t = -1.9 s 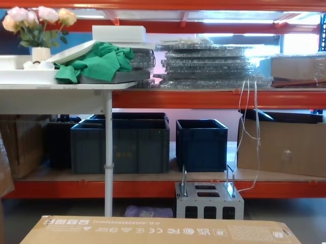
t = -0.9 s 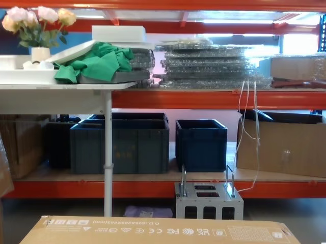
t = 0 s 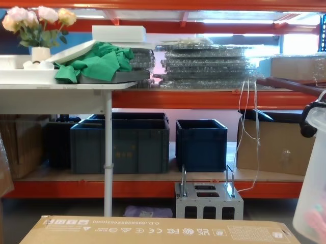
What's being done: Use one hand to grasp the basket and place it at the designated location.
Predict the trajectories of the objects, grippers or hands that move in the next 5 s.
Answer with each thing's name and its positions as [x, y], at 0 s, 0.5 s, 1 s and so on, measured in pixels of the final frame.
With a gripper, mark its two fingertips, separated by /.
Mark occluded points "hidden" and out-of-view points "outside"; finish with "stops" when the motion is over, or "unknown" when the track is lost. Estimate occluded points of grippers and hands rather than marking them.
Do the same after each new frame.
clear plastic basket with brown handle: [315, 170] [310, 177] [301, 184] [293, 192] [280, 202] [263, 217] [243, 226] [231, 233] [232, 233] [236, 231] [240, 230]
black two-finger gripper: outside outside outside outside outside [320, 224]/[321, 239] [306, 233]/[309, 242] [296, 240]/[302, 243] [297, 241]/[304, 243] [301, 241]/[308, 243] [305, 241]/[313, 243]

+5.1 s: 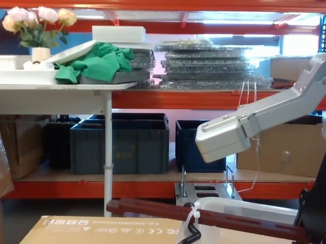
black two-finger gripper: [304, 240]/[312, 243] [301, 241]/[310, 243] [299, 242]/[311, 243] [297, 211]/[308, 229] [294, 180]/[304, 214] [298, 159]/[307, 197] [308, 145]/[314, 179] [311, 147]/[317, 178] [304, 172]/[314, 203] [297, 198]/[311, 228] [294, 221]/[310, 243]

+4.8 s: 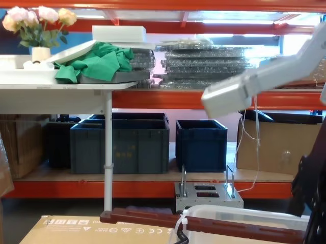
clear plastic basket with brown handle: [243, 234] [243, 234] [243, 234] [243, 234] [244, 232] [249, 225] [258, 212] [268, 200] [279, 189] [294, 175] [312, 170]
black two-finger gripper: [293, 213]/[309, 243] [296, 231]/[313, 243] [296, 237]/[310, 243] [295, 239]/[305, 243] [297, 240]/[304, 243] [305, 233]/[308, 242] [313, 225]/[311, 239] outside outside outside outside

